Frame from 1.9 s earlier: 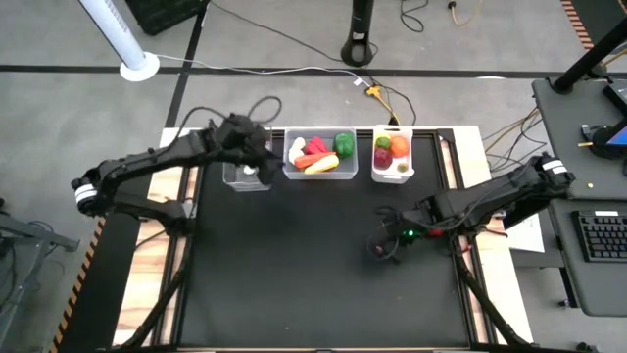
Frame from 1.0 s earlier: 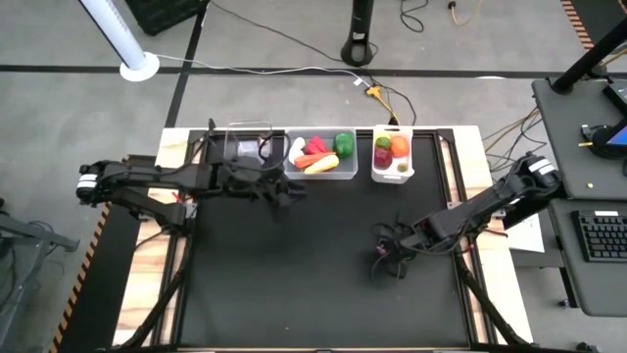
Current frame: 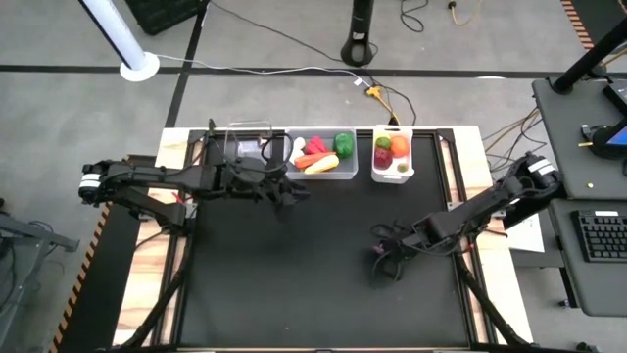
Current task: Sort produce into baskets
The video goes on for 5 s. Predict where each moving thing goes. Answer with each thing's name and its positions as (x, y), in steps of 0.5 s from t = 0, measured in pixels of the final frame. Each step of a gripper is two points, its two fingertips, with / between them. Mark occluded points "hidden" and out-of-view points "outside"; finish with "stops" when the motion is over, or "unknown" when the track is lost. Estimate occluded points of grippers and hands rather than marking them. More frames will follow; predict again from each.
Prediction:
small purple vegetable: (379, 250) (362, 227) (354, 222) (352, 215) (352, 213) (352, 212) (352, 212) (353, 211) hidden hidden hidden
left gripper: (307, 198)/(312, 193) (329, 218)/(331, 208) (346, 223)/(350, 211) (348, 220)/(351, 207) (349, 217)/(352, 204) (350, 215)/(352, 204) (350, 213)/(352, 205) (351, 211)/(352, 207) (297, 184)/(300, 180) (254, 161)/(259, 158) (256, 162)/(261, 159)
right gripper: (377, 254)/(379, 246) (361, 232)/(363, 225) (352, 227)/(355, 219) (350, 221)/(353, 213) (350, 219)/(353, 211) (350, 219)/(353, 210) (350, 219)/(353, 209) (351, 220)/(354, 208) (355, 216)/(357, 201) (358, 213)/(361, 197) (368, 215)/(372, 199)

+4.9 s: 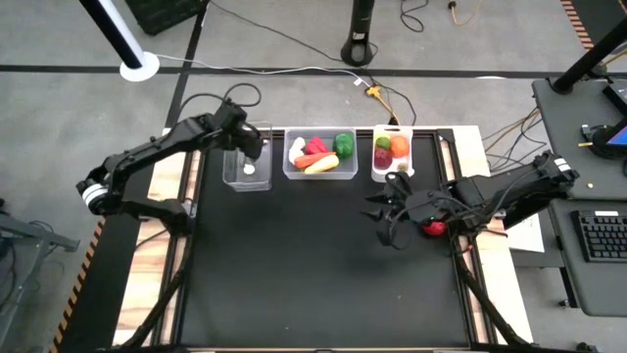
round red fruit: (433, 225) (433, 225) (433, 225) (431, 226) (430, 227) (423, 217) (401, 178) (400, 163) stops
left gripper: (254, 159)/(259, 156) (264, 176)/(268, 171) (263, 177)/(269, 173) (263, 177)/(269, 173) (263, 177)/(269, 173) (262, 178)/(274, 170) (258, 180)/(292, 159) (254, 179)/(291, 157) (253, 179)/(290, 159) (260, 187)/(263, 172) (251, 196)/(255, 176)
right gripper: (360, 213)/(363, 198) (404, 222)/(406, 204) (407, 227)/(421, 211) (408, 231)/(431, 215) (409, 233)/(438, 218) (410, 222)/(431, 210) (389, 183)/(410, 174) (387, 168)/(410, 159) (384, 165)/(412, 157) (378, 163)/(393, 145) (390, 181)/(383, 155)

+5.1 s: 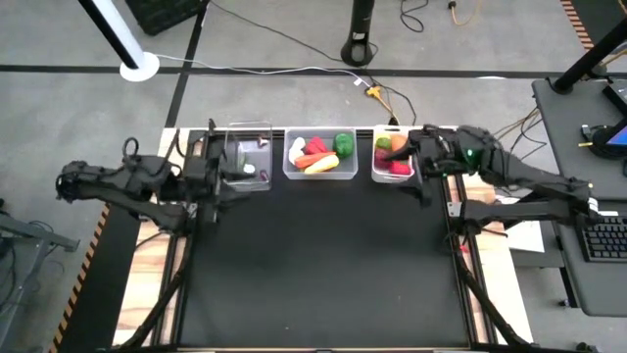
left gripper: (249, 197)/(255, 176) (246, 213)/(251, 193) (236, 211)/(241, 194) (234, 213)/(238, 195) (242, 220)/(246, 203) (245, 222)/(248, 204) (248, 223)/(251, 206) stops
right gripper: (394, 185)/(382, 158) (392, 206)/(386, 181) (405, 211)/(400, 185) (411, 214)/(405, 188) (408, 216)/(403, 190) (407, 216)/(401, 190) (405, 221)/(399, 194) (401, 220)/(398, 193) (398, 219)/(397, 193) stops

